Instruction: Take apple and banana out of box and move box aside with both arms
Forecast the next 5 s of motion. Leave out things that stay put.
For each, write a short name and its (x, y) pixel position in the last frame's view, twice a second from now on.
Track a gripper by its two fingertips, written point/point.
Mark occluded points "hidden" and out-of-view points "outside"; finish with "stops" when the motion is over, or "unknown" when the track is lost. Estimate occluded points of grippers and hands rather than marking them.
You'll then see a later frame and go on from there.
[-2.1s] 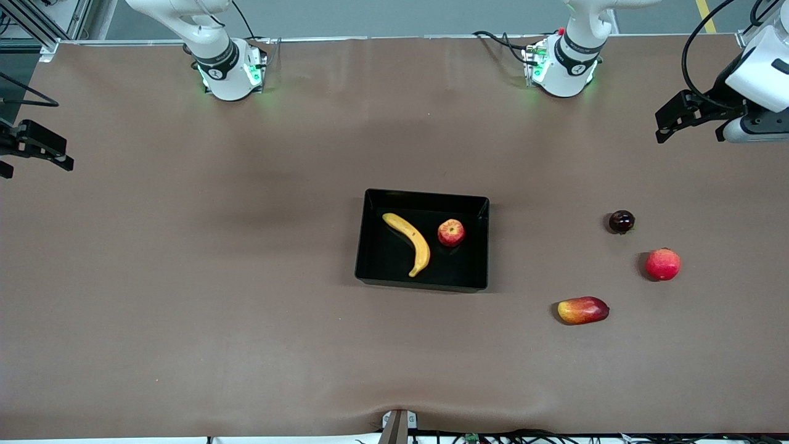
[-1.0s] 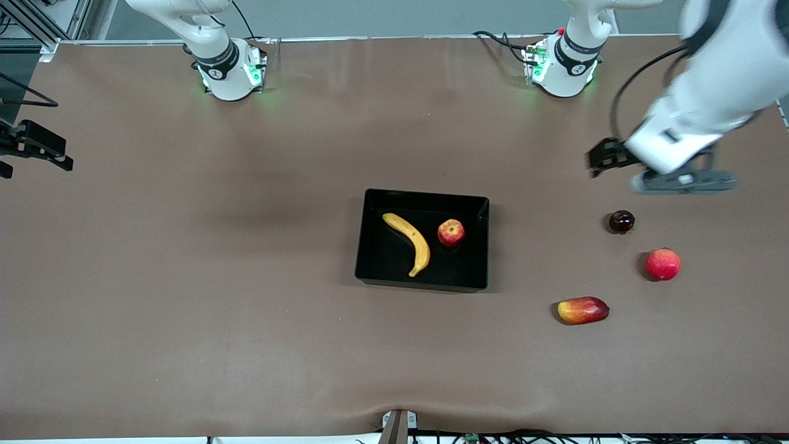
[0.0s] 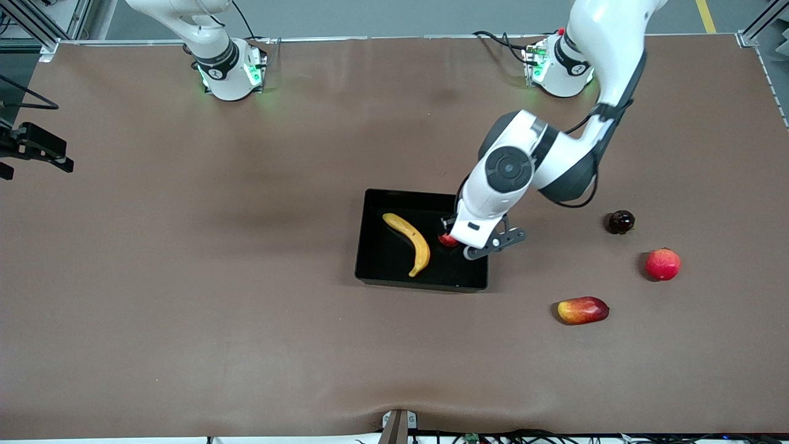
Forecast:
red-yellow apple: (451, 232) hidden hidden hidden (530, 258) (577, 260) (599, 262) stops
robot's left gripper: (448, 230)/(482, 218) (437, 234)/(467, 220) (439, 237)/(468, 223) (439, 242)/(460, 232) (487, 251)/(512, 241) (575, 260)/(602, 253) (587, 259)/(611, 255) (592, 265)/(616, 261) (593, 271)/(631, 264) (494, 239)/(533, 232) (421, 233)/(457, 231)
robot's right gripper: (15, 174)/(70, 167) (16, 175)/(71, 168) (16, 176)/(71, 169) (9, 175)/(64, 169) (5, 174)/(61, 169) outside/(55, 169) outside/(50, 169) (1, 173)/(55, 168) (4, 183)/(58, 178) (17, 192)/(69, 187) (9, 222)/(63, 217)

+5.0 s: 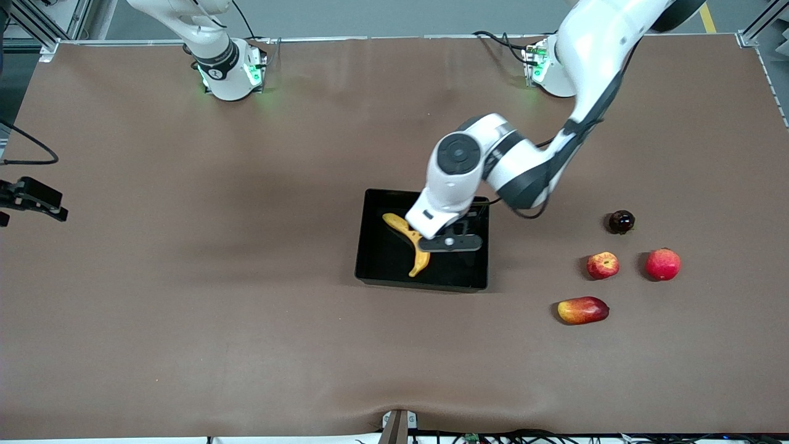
yellow banana: (413, 242) (413, 242) (412, 244) (420, 247) (474, 258) (545, 277) (585, 291) (626, 304) (641, 310) stops
black box: (423, 239) (423, 239) (423, 239) (423, 239) (423, 239) (423, 239) (423, 239) (423, 239) (423, 242) (420, 247) (392, 248)
robot's left gripper: (423, 232)/(459, 231) (396, 241)/(429, 240) (405, 246)/(422, 245) (411, 250)/(423, 249) (467, 259)/(483, 259) (578, 287)/(594, 292) (643, 311)/(658, 317) (640, 317)/(654, 322) (636, 313)/(663, 321) (655, 317)/(697, 327) (680, 291)/(732, 296)
robot's right gripper: (9, 221)/(63, 216) (34, 245)/(84, 241) (30, 248)/(80, 245) (85, 251)/(128, 251) (152, 255)/(191, 256) (241, 256)/(277, 259) (307, 244)/(341, 247) (327, 236)/(359, 240) (363, 233)/(382, 235) (363, 243)/(365, 243) (333, 238)/(334, 238)

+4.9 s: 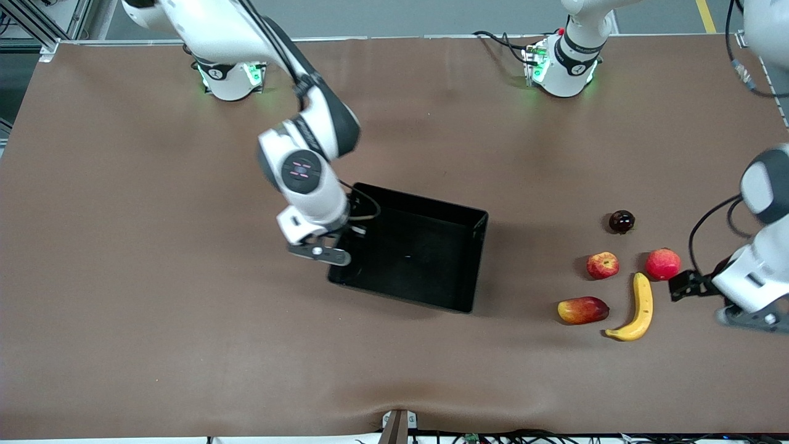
black box: (409, 247) (315, 255) (202, 246) (161, 235) stops
robot's left gripper: (675, 297)/(725, 304) (684, 259)/(742, 258) (692, 216)/(754, 215) (681, 169)/(744, 169) (666, 151)/(726, 148) (668, 147)/(724, 143) (663, 148)/(718, 144) (657, 151)/(711, 148) (658, 158)/(712, 155) (660, 158)/(715, 155) (664, 154)/(719, 151)
robot's right gripper: (345, 239)/(346, 239) (246, 246)/(247, 246) (106, 249)/(107, 249) (119, 238)/(120, 238) (106, 239)/(118, 239) (41, 271)/(82, 264) (41, 286)/(86, 279) (52, 217)/(98, 215) (31, 146)/(81, 143) (22, 149)/(76, 146) (23, 169)/(77, 167)

